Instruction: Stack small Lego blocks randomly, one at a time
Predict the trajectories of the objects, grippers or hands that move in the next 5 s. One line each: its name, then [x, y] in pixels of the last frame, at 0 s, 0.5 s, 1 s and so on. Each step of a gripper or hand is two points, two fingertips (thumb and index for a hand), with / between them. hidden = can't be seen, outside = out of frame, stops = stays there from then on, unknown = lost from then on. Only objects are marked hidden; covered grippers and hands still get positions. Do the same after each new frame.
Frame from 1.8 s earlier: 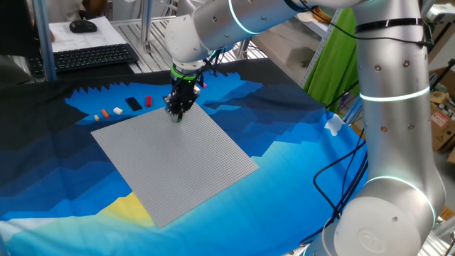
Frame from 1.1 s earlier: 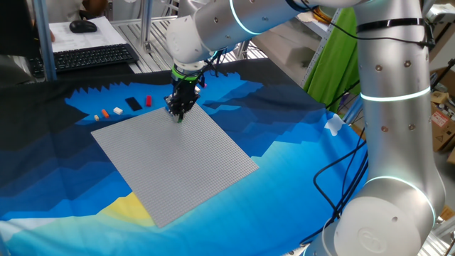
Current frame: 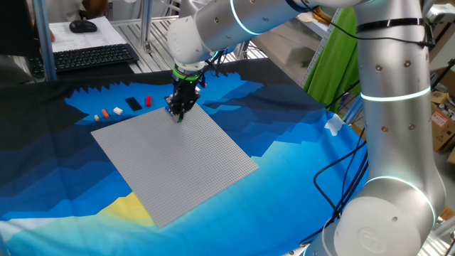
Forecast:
gripper: [177, 118]/[180, 117] [177, 118]/[181, 117] [176, 119]/[181, 117] [177, 116]/[182, 114] [179, 116]/[180, 115] [179, 116]/[179, 116] [179, 113]/[180, 112] [174, 107]/[178, 105] [166, 97]/[171, 96] [159, 92]/[164, 91] [154, 95]/[159, 94]

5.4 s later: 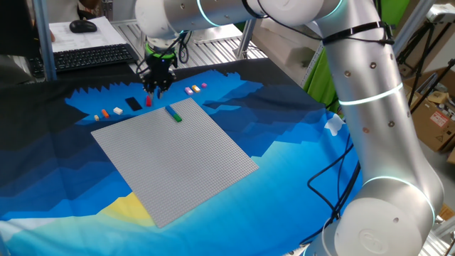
red Lego brick: [149, 101] [149, 101] [149, 101] [150, 101] [150, 102] [158, 104] [166, 107] [173, 110] stops
gripper: [152, 97]/[157, 96] [149, 98]/[154, 98] [146, 98]/[152, 98] [146, 100]/[152, 100] [146, 101]/[151, 100] [149, 100]/[153, 99] [163, 104]/[167, 103] [172, 109]/[175, 108] stops

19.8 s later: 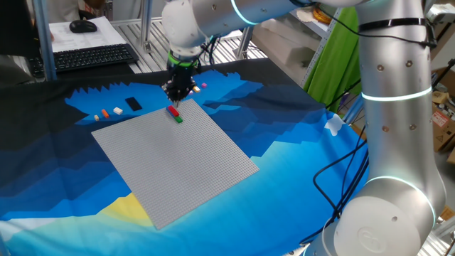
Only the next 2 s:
human hand: [50, 35]/[53, 41] [50, 35]/[53, 41] [54, 34]/[56, 40] [70, 29]/[73, 35] [82, 25]/[87, 31]

